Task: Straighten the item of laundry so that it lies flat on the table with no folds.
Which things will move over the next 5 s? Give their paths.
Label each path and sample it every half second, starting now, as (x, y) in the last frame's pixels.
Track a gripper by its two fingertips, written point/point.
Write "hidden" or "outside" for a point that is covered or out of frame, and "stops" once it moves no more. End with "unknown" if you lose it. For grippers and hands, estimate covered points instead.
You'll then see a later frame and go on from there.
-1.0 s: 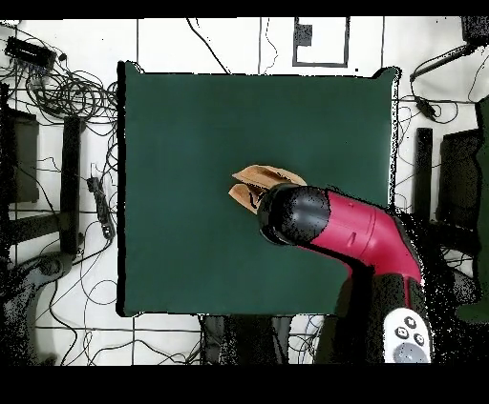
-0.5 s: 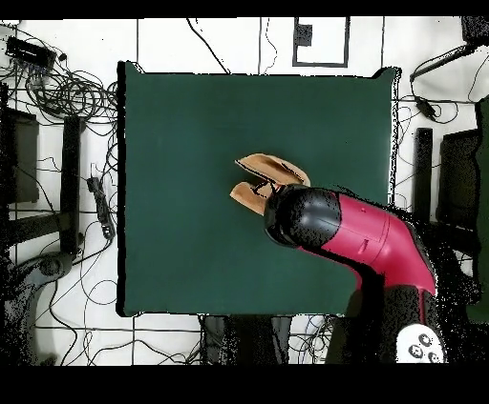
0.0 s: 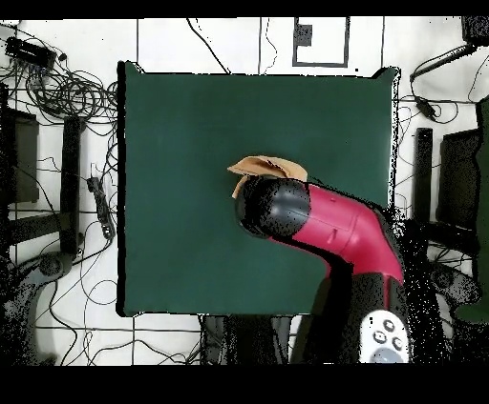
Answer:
tan cloth: (269, 188) (264, 184) (264, 181) (264, 179) (262, 179) (254, 177) (270, 173) (307, 183) (301, 188) (290, 187) (275, 187)
robot gripper: (251, 197)/(258, 187) (235, 190)/(241, 179) (233, 186)/(239, 175) (235, 186)/(241, 175) (225, 185)/(231, 175) (209, 182)/(215, 171) (257, 185)/(263, 174) (295, 195)/(301, 184) (289, 199)/(296, 188) (258, 196)/(264, 185) (232, 191)/(238, 181)

